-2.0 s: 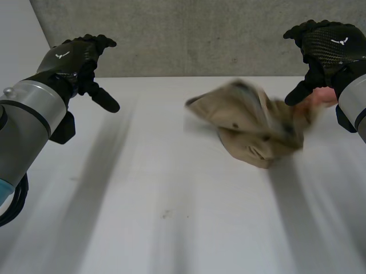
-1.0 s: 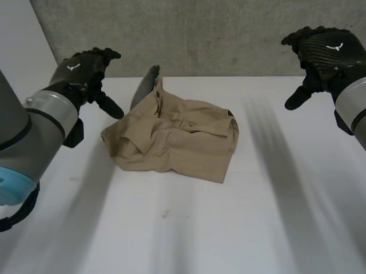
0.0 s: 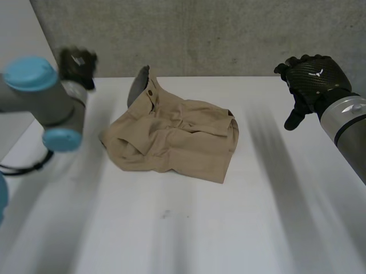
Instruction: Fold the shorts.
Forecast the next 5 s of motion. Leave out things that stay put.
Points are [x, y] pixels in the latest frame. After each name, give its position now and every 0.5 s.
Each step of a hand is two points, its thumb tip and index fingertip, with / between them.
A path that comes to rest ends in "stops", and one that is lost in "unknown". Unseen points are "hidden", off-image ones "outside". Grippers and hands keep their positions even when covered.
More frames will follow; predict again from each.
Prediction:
khaki shorts: [173, 134] [173, 134] [173, 134] [156, 126] [137, 130] [185, 167] [186, 170] [185, 171] [184, 171] [180, 168] [160, 106]
left robot hand: [92, 88]/[95, 56] [105, 91]/[104, 43] [110, 149]/[115, 119] [109, 105]/[111, 93] [165, 72]/[178, 45] [209, 188]/[230, 129] [133, 211]/[143, 160] [126, 211]/[133, 174] [119, 210]/[124, 188] [111, 194]/[116, 176] [31, 7]/[40, 0]
right robot hand: [287, 128]/[275, 71] [288, 125]/[276, 67] [286, 130]/[274, 73] [286, 130]/[274, 74] [299, 115]/[290, 54] [300, 134]/[285, 75] [277, 185]/[247, 140] [271, 184]/[250, 150] [266, 183]/[252, 160] [261, 180]/[246, 160] [320, 29]/[305, 14]

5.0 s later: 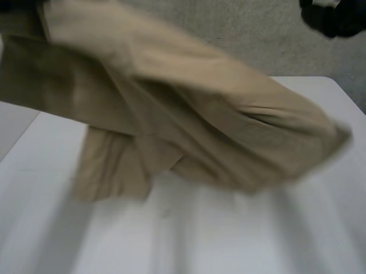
khaki shorts: [160, 106] [104, 201] [114, 201] [113, 194] [124, 177] [193, 153] [186, 149] [183, 147] stops
left robot hand: [31, 7]/[40, 0] [108, 100]/[113, 84] [110, 110]/[111, 98] [99, 104]/[99, 89] [87, 86]/[87, 68] [110, 119]/[112, 94] [128, 103]/[129, 61] [141, 138]/[147, 88] [130, 154]/[131, 109] [118, 155]/[120, 107] [130, 200]/[140, 153]
right robot hand: [320, 29]/[305, 14] [285, 113]/[274, 92] [247, 161]/[241, 122] [205, 167]/[204, 133] [203, 158]/[203, 134] [276, 123]/[262, 97] [256, 110]/[242, 70] [246, 156]/[231, 109] [243, 193]/[229, 148] [245, 191]/[233, 157] [245, 190]/[234, 161]

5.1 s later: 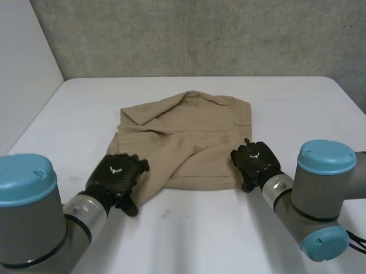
khaki shorts: [183, 146] [183, 146] [181, 144] [188, 155] [190, 156] [190, 156] [194, 158] [198, 161] [198, 169] [197, 172] [195, 160]
left robot hand: [134, 214]/[147, 168] [128, 200]/[132, 168] [106, 179]/[106, 152] [103, 172]/[108, 137] [152, 239]/[162, 210] [139, 222]/[146, 197] [125, 208]/[132, 186] [111, 194]/[118, 175] [116, 196]/[121, 179] [121, 197]/[126, 180] [116, 176]/[120, 158]
right robot hand: [245, 190]/[234, 162] [244, 190]/[233, 164] [250, 182]/[242, 166] [274, 191]/[262, 168] [279, 188]/[268, 166] [278, 192]/[266, 168] [289, 188]/[276, 167] [299, 184]/[286, 166] [288, 195]/[273, 173] [280, 217]/[263, 187] [286, 192]/[272, 168]

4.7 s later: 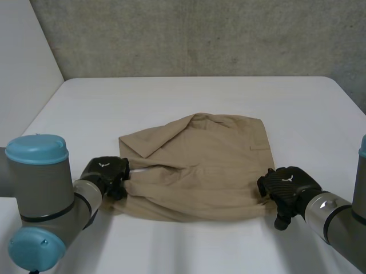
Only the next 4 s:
khaki shorts: [196, 172] [194, 152] [196, 159] [193, 115] [197, 130] [208, 175] [211, 190] [207, 188] [205, 187]
left robot hand: [122, 196]/[127, 179] [111, 163]/[116, 144] [121, 175]/[126, 158] [119, 130]/[123, 114] [122, 166]/[127, 147] [125, 235]/[139, 206] [131, 228]/[146, 198] [139, 178]/[150, 156] [145, 148]/[153, 131]
right robot hand: [279, 227]/[262, 194] [290, 168]/[279, 150] [276, 162]/[260, 143] [272, 123]/[260, 106] [274, 157]/[261, 139] [294, 227]/[266, 203] [302, 247]/[269, 220] [298, 240]/[266, 213] [295, 235]/[265, 210]

